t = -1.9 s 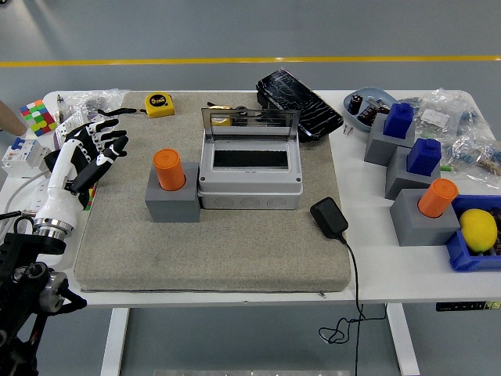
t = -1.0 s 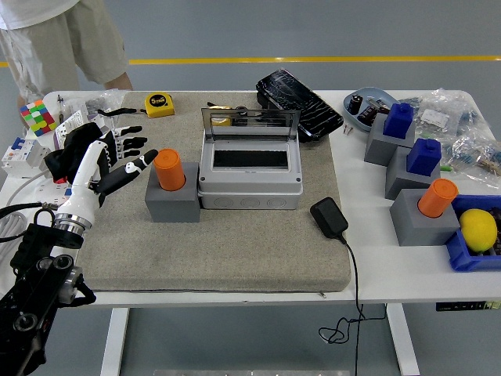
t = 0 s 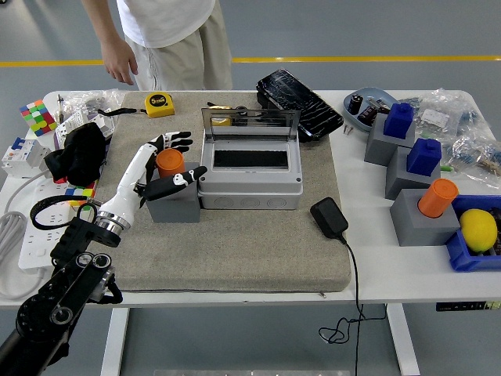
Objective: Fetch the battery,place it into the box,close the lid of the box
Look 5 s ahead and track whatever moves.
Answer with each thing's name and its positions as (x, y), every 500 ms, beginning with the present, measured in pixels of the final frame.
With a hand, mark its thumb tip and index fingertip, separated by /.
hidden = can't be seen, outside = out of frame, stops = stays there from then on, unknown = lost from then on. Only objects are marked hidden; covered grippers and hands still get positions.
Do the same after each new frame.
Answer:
orange cylindrical battery: (171, 169) (172, 169) (170, 168) (168, 170) (165, 172) (163, 172) (185, 158) (228, 154) stops
white and black robot hand: (206, 169)/(190, 134) (209, 177)/(193, 135) (204, 171)/(186, 132) (201, 163)/(186, 140) (199, 158)/(185, 147) (201, 156)/(181, 149) (229, 148)/(208, 139) (271, 161)/(260, 146) (270, 170)/(266, 151) (265, 169)/(260, 150) (271, 168)/(263, 149)
human hand on the left: (136, 73)/(132, 84) (174, 60)/(170, 72) (161, 42)/(156, 52) (152, 42)/(147, 52) (146, 42)/(142, 52) (146, 43)/(142, 53) (146, 48)/(142, 57) (122, 55)/(119, 64) (127, 49)/(123, 56) (140, 36)/(135, 43) (132, 38)/(128, 45)
human hand on the right: outside (291, 4)/(295, 6) (310, 15)/(314, 17) (301, 18)/(305, 20) (295, 20)/(299, 22) (294, 20)/(298, 22) (292, 19)/(296, 21) (295, 18)/(301, 26) (248, 79)/(256, 93) (236, 108)/(246, 124) (236, 112)/(247, 128)

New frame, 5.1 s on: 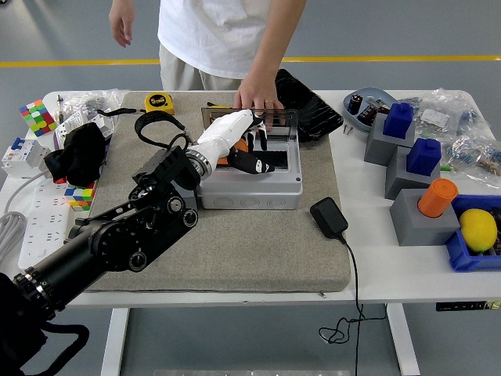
orange cylindrical battery: (232, 152) (243, 158) (256, 164) stops
transparent box lid: (250, 123) (250, 123) (250, 123) (250, 123) (250, 130) (250, 145) (250, 152) stops
white and black robot hand: (273, 168)/(265, 149) (287, 162)/(278, 131) (298, 139)/(285, 95) (290, 125)/(276, 82) (283, 143)/(267, 107) (291, 164)/(274, 134) (294, 156)/(278, 128) (251, 107)/(240, 79) (132, 73)/(138, 56) (76, 61)/(83, 45) (58, 54)/(65, 36)
human hand on the left: (129, 39)/(125, 46) (127, 39)/(124, 47) (130, 41)/(126, 48) (132, 42)/(128, 50) (132, 44)/(128, 52) (133, 46)/(128, 53) (130, 32)/(127, 39) (97, 9)/(95, 16) outside outside outside
human hand on the right: (236, 112)/(247, 128) (235, 111)/(246, 127) (236, 110)/(246, 127) (236, 110)/(246, 127) (236, 111)/(246, 128) (237, 112)/(246, 128) (232, 110)/(242, 124) (179, 78)/(192, 86) outside outside outside

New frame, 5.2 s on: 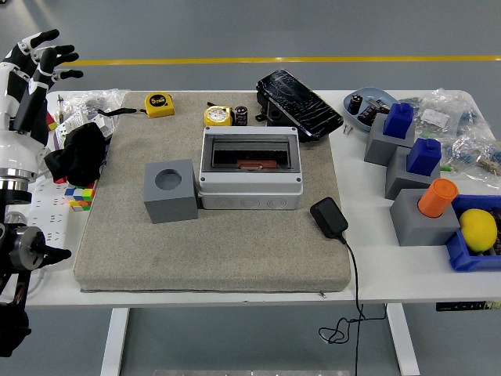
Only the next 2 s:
robot's left hand: (67, 52) (67, 53) (61, 48) stops

